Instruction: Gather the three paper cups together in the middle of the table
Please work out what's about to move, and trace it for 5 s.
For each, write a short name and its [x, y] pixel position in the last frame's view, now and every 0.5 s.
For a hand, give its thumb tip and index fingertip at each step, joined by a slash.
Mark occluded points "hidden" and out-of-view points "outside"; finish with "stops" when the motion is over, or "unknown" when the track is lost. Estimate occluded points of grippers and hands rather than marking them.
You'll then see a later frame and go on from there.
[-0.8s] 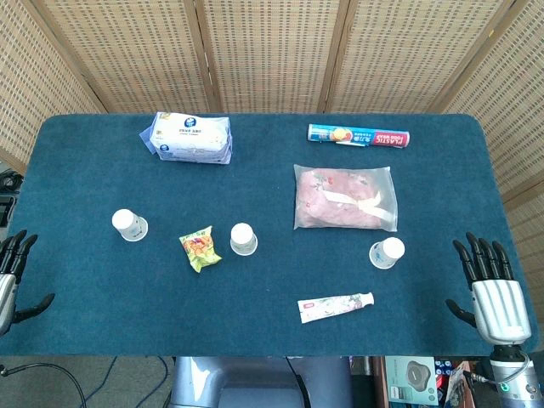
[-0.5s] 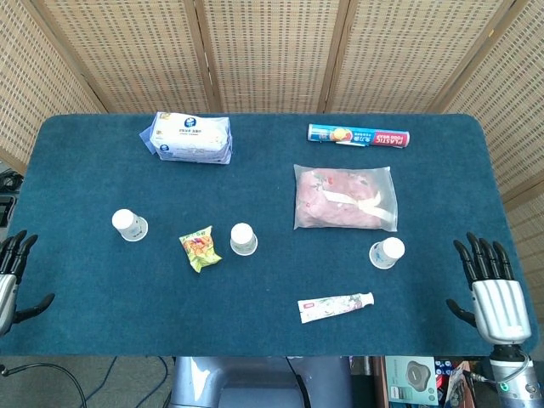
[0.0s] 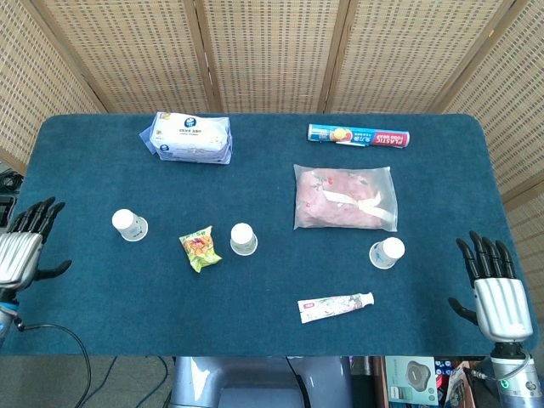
white paper cup: [130, 225] [130, 225] [130, 225] [132, 222] [166, 215] [235, 216] [269, 229] [275, 238] [271, 237] stops
left robot hand: [71, 261]/[64, 203] [107, 244]/[110, 199] [126, 235]/[131, 203] [130, 230]/[133, 205] [162, 225]/[167, 199] [228, 227]/[239, 202] [264, 237]/[278, 213] [271, 246]/[284, 224] [268, 245]/[288, 211] [250, 234]/[272, 189] [185, 219]/[192, 165]
right robot hand: [450, 299]/[457, 239] [452, 297]/[461, 238] [454, 296]/[464, 237] [456, 296]/[467, 236] [459, 295]/[470, 236] [463, 293]/[477, 234] [470, 292]/[486, 232] [474, 292]/[491, 232] [475, 290]/[493, 231] [473, 290]/[490, 230] [453, 279]/[462, 221]

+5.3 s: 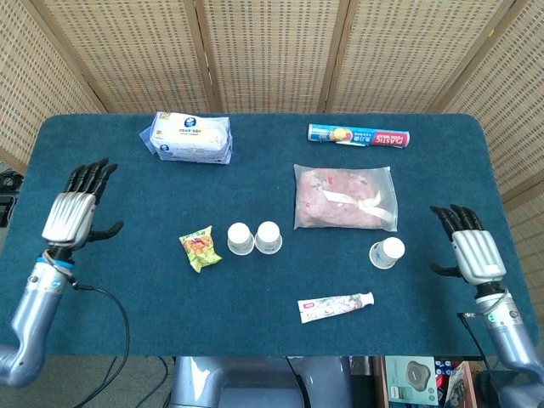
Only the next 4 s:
white paper cup: [387, 253] [387, 253] [387, 254] [360, 241] [309, 227] [275, 228] [259, 232] [257, 229] [256, 228]
left robot hand: [122, 223]/[116, 165] [70, 243]/[52, 186] [64, 248]/[44, 190] [67, 249]/[50, 192] stops
right robot hand: [430, 265]/[431, 207] [404, 273]/[395, 224] [395, 269]/[388, 235] [368, 252]/[362, 223] [317, 238]/[308, 208] [282, 238]/[271, 208] [265, 241]/[252, 213] [263, 239]/[247, 206] [267, 239]/[241, 191]

